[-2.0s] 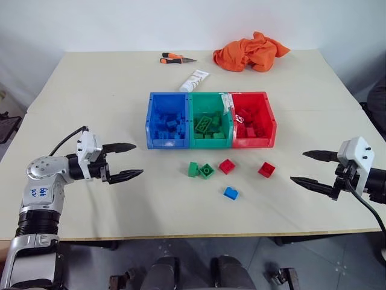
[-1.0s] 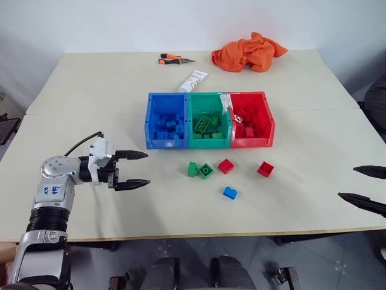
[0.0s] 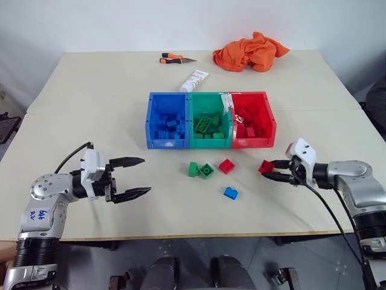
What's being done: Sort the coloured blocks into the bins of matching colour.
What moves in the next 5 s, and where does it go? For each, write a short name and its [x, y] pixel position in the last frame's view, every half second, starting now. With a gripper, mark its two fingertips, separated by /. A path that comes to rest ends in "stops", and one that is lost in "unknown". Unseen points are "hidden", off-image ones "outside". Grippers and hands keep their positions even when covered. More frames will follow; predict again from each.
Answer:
red block: [266, 167] [257, 150] [249, 132] [242, 118] [242, 118] [242, 118] [242, 118] hidden hidden hidden [242, 118]
blue block: [231, 193] [231, 193] [231, 193] [231, 193] [231, 193] [231, 193] [229, 189] [203, 130] [160, 123] [165, 120] [168, 119]
left gripper: [145, 160]/[151, 188] [147, 159]/[152, 187] [148, 158]/[153, 185] [148, 157]/[153, 184] [144, 155]/[150, 182] [145, 158]/[153, 185] [146, 158]/[153, 185] [147, 153]/[155, 180] [147, 148]/[156, 175] [145, 147]/[154, 173] [141, 147]/[148, 173]
right gripper: [269, 162]/[261, 173] [276, 160]/[268, 177] [283, 158]/[275, 180] [303, 166]/[296, 193] [277, 172]/[274, 200] [231, 179]/[228, 205] [228, 184]/[226, 194] [207, 122]/[202, 135] [171, 100]/[161, 118] [209, 120]/[203, 146] [302, 172]/[294, 194]

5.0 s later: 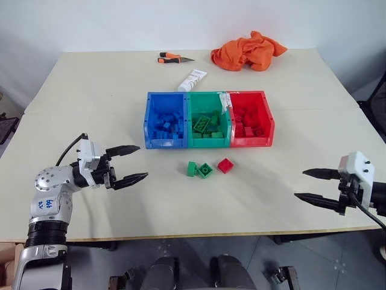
blue block: [168, 119] [168, 119] [168, 119] [168, 119] [168, 119] [168, 119] [168, 119] [176, 117] [173, 118] [176, 117] [176, 117]
red block: [225, 166] [225, 166] [225, 166] [224, 164] [235, 145] [246, 120] [246, 120] [255, 121] [252, 120] [256, 121] [256, 121]
left gripper: [141, 147]/[148, 173] [144, 146]/[151, 173] [147, 151]/[154, 179] [147, 151]/[155, 179] [150, 148]/[158, 176] [154, 145]/[162, 172] [154, 146]/[162, 173] [159, 146]/[166, 174] [147, 165]/[157, 191] [127, 170]/[141, 194] [180, 151]/[191, 175]
right gripper: [302, 172]/[294, 194] [255, 159]/[247, 180] [231, 157]/[223, 175] [223, 159]/[217, 170] [240, 129]/[228, 144] [261, 91]/[242, 110] [264, 108]/[247, 132] [270, 115]/[249, 137] [274, 146]/[265, 173] [273, 148]/[266, 175] [278, 158]/[271, 185]

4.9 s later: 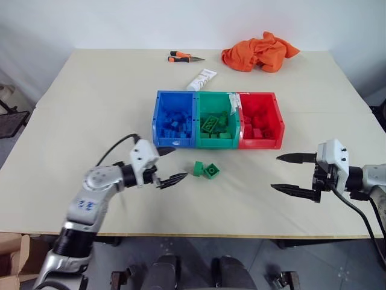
green block: [197, 169] [198, 168] [204, 161] [215, 125] [218, 126] [216, 129] [215, 129] [215, 129] [215, 129] [221, 130] [214, 131]
green block: [211, 171] [211, 171] [211, 171] [211, 171] [211, 171] [211, 171] [211, 171] [211, 171] [212, 170] [219, 130] [218, 114]
left gripper: [176, 149]/[188, 173] [194, 158]/[202, 179] [202, 155]/[209, 168] [211, 120]/[223, 132] [221, 100]/[235, 123] [167, 140]/[175, 166] [170, 155]/[178, 182] [197, 163]/[206, 186] [209, 164]/[218, 179] [216, 124]/[229, 138] [221, 101]/[236, 118]
right gripper: [276, 158]/[270, 185] [282, 158]/[273, 185] [285, 156]/[274, 182] [286, 152]/[273, 178] [289, 149]/[274, 175] [286, 144]/[272, 170] [282, 144]/[270, 169] [285, 148]/[273, 174] [294, 151]/[280, 176] [303, 148]/[286, 174] [316, 142]/[294, 166]

